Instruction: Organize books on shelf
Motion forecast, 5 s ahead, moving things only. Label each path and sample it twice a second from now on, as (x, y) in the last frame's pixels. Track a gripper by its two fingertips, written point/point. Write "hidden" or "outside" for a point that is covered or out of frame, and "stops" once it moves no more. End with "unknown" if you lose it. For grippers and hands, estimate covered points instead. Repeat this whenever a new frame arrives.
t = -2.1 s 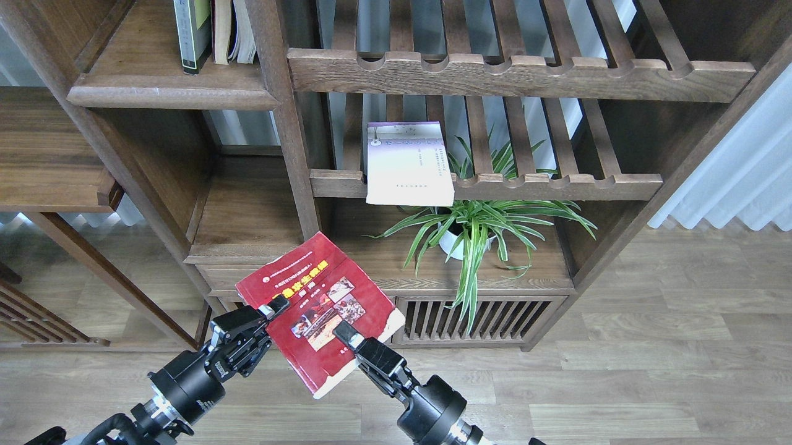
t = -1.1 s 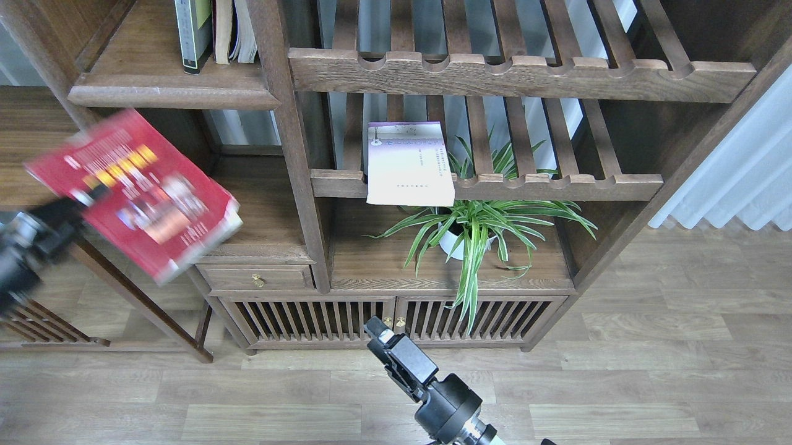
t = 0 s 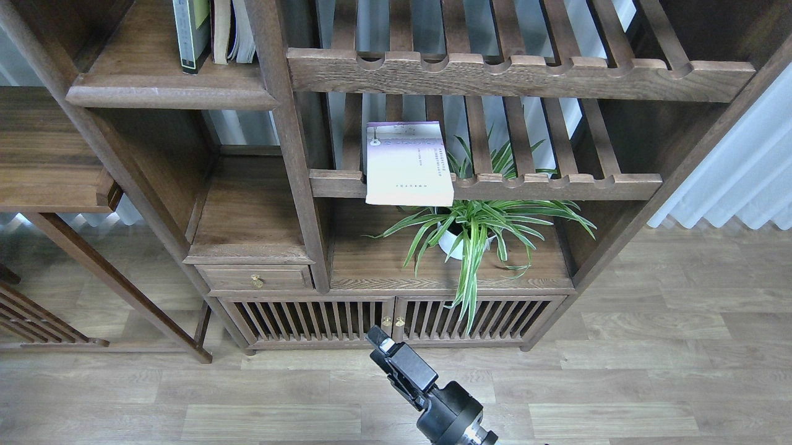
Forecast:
red book: hidden hidden hidden hidden (157, 1) (169, 5) (168, 16) (165, 24) stops
robot's left gripper: outside outside outside outside outside outside outside outside outside/(134, 41) (88, 167)/(129, 211) (103, 296)/(137, 336)
robot's right gripper: (390, 321)/(348, 364) (389, 317)/(347, 360) (407, 267)/(362, 303) (426, 231)/(378, 262) (423, 227)/(375, 259) (422, 226)/(374, 258) (423, 225)/(375, 257) (417, 233)/(369, 267) (415, 241)/(367, 275) (405, 239)/(358, 274) (407, 229)/(367, 265)

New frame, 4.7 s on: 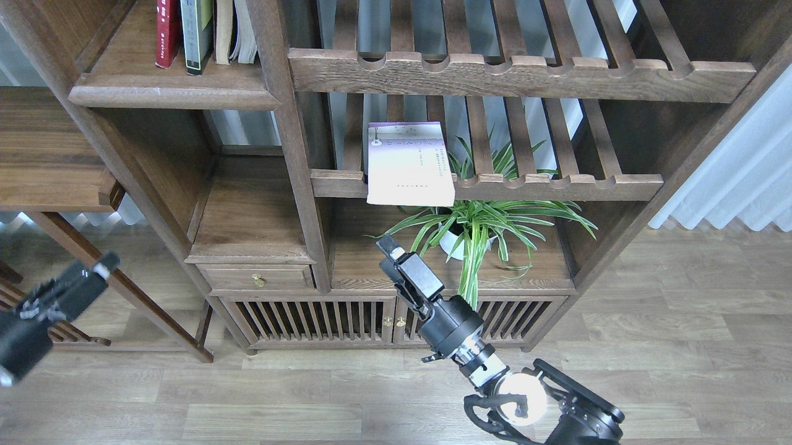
white and lavender book: (408, 164) (408, 164) (408, 164) (408, 164) (408, 164) (408, 163) (393, 163) (363, 201) (332, 300) (315, 357) (311, 365)
robot's left gripper: (86, 249)/(126, 290) (106, 301)/(141, 341) (108, 302)/(143, 341) (106, 300)/(142, 339) (101, 297)/(138, 336) (100, 296)/(137, 335) (85, 293)/(125, 331) (76, 313)/(125, 349) (118, 321)/(173, 343) (191, 331)/(241, 357) (252, 336)/(298, 365)
robot's right gripper: (404, 234)/(360, 270) (411, 216)/(372, 251) (411, 196)/(374, 226) (418, 188)/(384, 214) (423, 189)/(395, 208) (417, 189)/(407, 196) (407, 185)/(405, 186) (373, 221)/(371, 223) (347, 342)/(345, 345) (337, 386)/(335, 389) (335, 394)/(333, 397)

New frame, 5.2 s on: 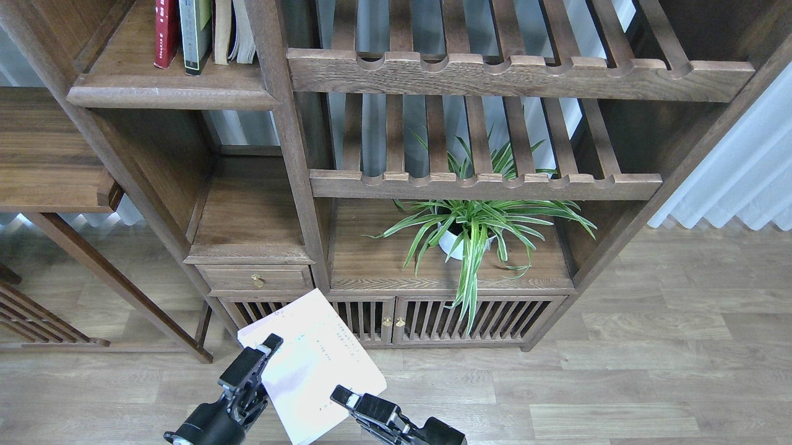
white and lavender book: (311, 366) (311, 366) (308, 368) (239, 329) (163, 236) (104, 64) hidden hidden hidden hidden hidden
robot's left gripper: (271, 338)/(305, 358) (290, 340)/(294, 343) (288, 345)/(290, 346) (257, 337)/(259, 339) (125, 217)/(127, 218) outside outside outside outside outside outside
robot's right gripper: (334, 395)/(332, 398) (334, 394)/(332, 398) (339, 393)/(336, 398) (361, 374)/(330, 428) (360, 376)/(329, 431) (361, 378)/(329, 433) (361, 378)/(330, 433) (361, 379)/(330, 433) (362, 366)/(329, 419) (383, 275)/(341, 318) (392, 237)/(347, 275)

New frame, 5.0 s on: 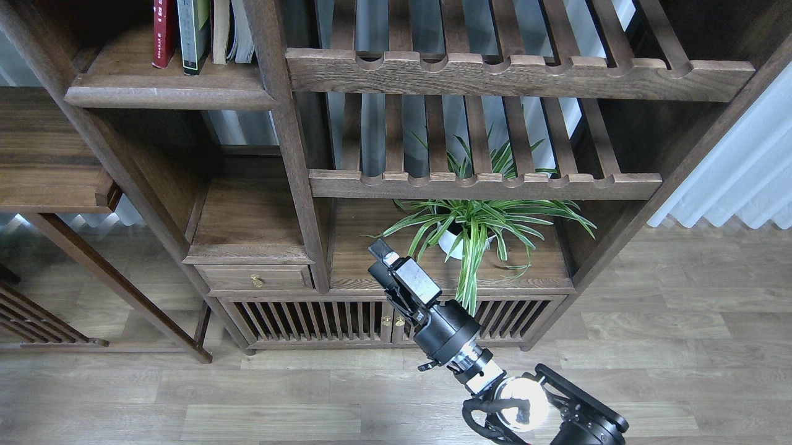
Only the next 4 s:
white and lavender book: hidden hidden hidden (124, 0) (136, 2) (136, 10) (137, 26) (136, 27) hidden
robot's right gripper: (392, 237)/(347, 276) (392, 226)/(346, 264) (392, 222)/(345, 260) (394, 217)/(347, 255) (395, 210)/(346, 248) (397, 207)/(347, 244) (401, 204)/(352, 240) stops

